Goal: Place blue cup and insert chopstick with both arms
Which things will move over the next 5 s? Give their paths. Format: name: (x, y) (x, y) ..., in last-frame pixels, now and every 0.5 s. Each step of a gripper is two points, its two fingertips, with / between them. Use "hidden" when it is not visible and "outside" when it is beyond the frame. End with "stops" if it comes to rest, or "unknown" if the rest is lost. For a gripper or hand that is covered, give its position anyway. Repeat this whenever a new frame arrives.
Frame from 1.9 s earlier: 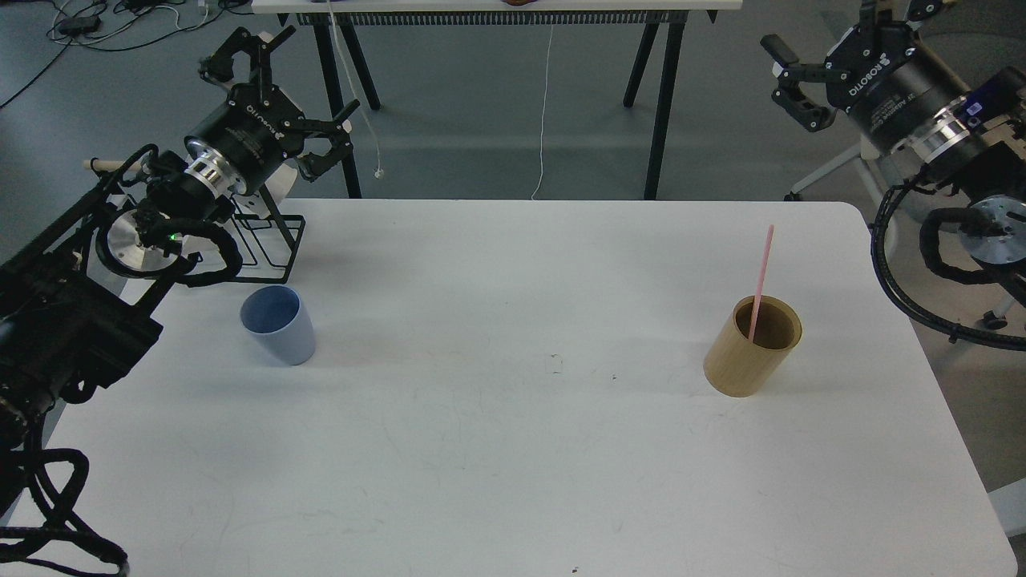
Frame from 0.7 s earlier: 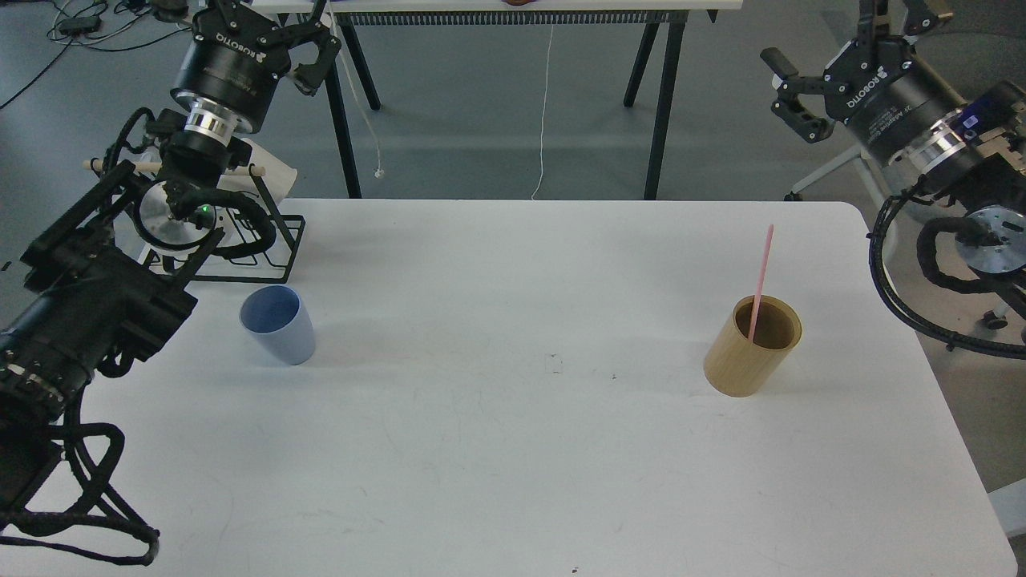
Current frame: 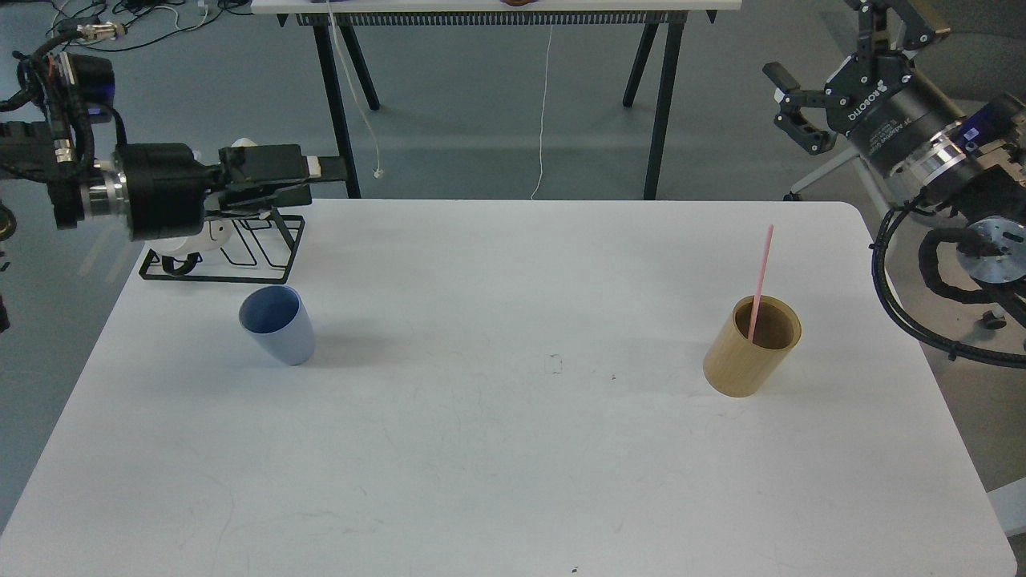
blue cup: (277, 325) (277, 325) (277, 325) (277, 323) (276, 320) (278, 298) (419, 252) (509, 311) (488, 325) (507, 354) (495, 386)
robot's left gripper: (342, 171)/(310, 195) (267, 271)/(218, 267) (273, 294)/(221, 289) (274, 312)/(234, 309) (256, 315)/(253, 315) (241, 303)/(241, 303) (398, 230)/(398, 230) (563, 284)/(563, 284) (479, 296)/(479, 295) (510, 336)/(510, 334) (498, 365)/(497, 360)
robot's right gripper: outside/(772, 59) outside/(772, 63) outside/(776, 62) outside/(777, 66) outside/(776, 78) outside/(778, 77) outside/(874, 10) outside outside outside/(961, 39) (994, 24)/(937, 100)

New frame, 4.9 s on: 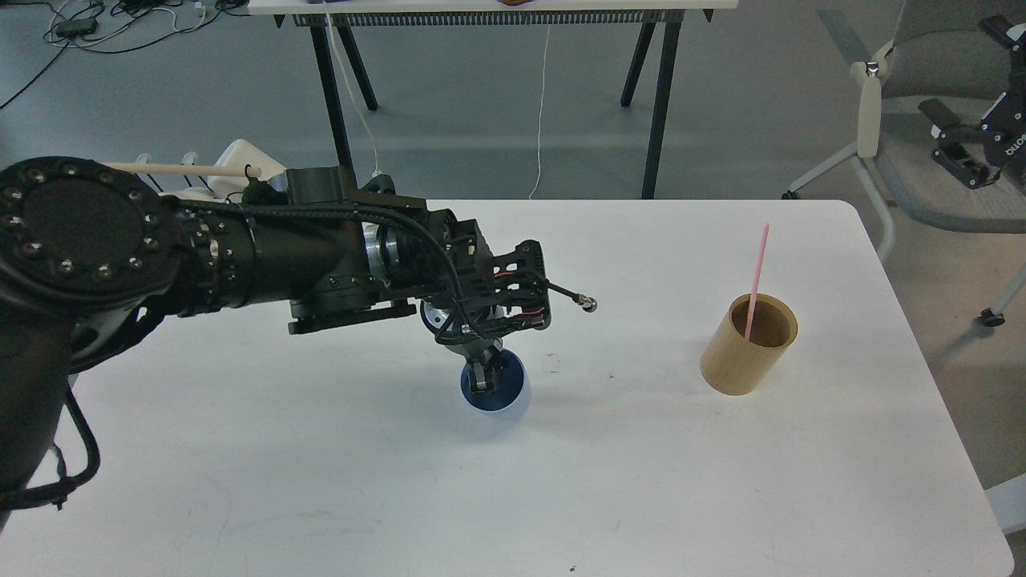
blue cup: (495, 385) (491, 391) (498, 391) (516, 381) stops
robot's left gripper: (499, 362)/(499, 358) (491, 368)/(490, 361) (508, 372)/(505, 351) (537, 358)/(528, 320) (578, 354)/(558, 306) (679, 243)/(632, 228) outside outside/(367, 46) outside/(372, 55) outside/(376, 62) (340, 2)/(375, 69)
robot's right gripper: (990, 19)/(933, 95) (1000, 24)/(943, 99) (997, 25)/(941, 100) (992, 24)/(936, 99) (979, 13)/(930, 89) (922, 0)/(892, 75) (850, 129)/(879, 155) (796, 233)/(832, 250) (727, 269)/(762, 280) (735, 271)/(760, 272) (743, 266)/(754, 266)

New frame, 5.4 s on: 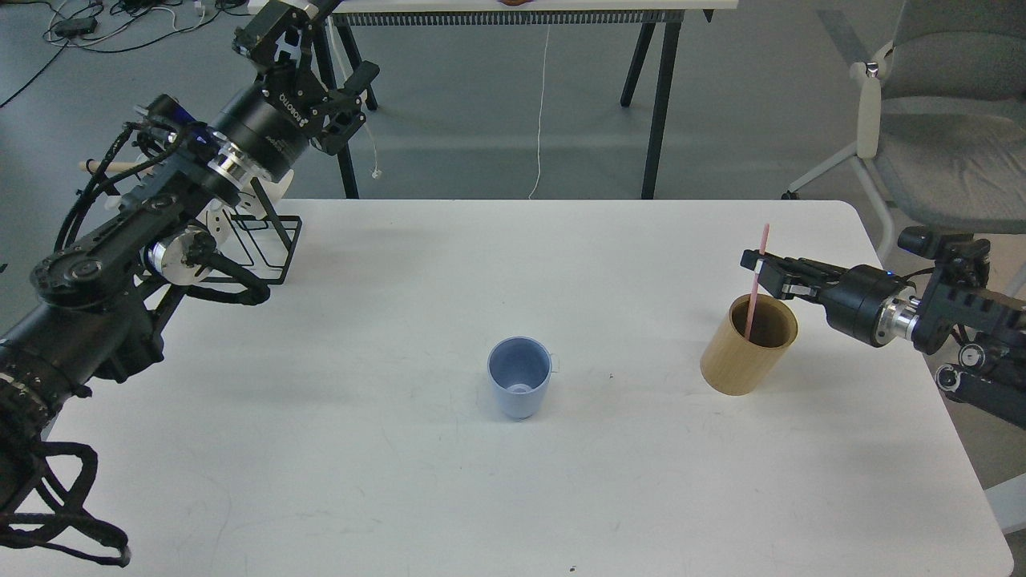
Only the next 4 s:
pink chopstick: (753, 303) (771, 263) (795, 209) (718, 187) (544, 224) (496, 277) (496, 321) (498, 348) (495, 351)
robot's left gripper: (340, 5)/(375, 71) (345, 8)/(380, 74) (361, 16)/(394, 82) (347, 83)/(375, 142) (333, 126)/(359, 181) (326, 145)/(351, 199) (327, 145)/(353, 199) (328, 146)/(353, 200) (335, 143)/(360, 197)
robot's right gripper: (746, 257)/(752, 257) (762, 238)/(766, 238) (790, 176)/(794, 176) (755, 70)/(758, 69) (501, 183)/(503, 181) (467, 238)/(469, 235) (467, 272)/(470, 267) (467, 303)/(493, 267) (483, 170)/(525, 138)

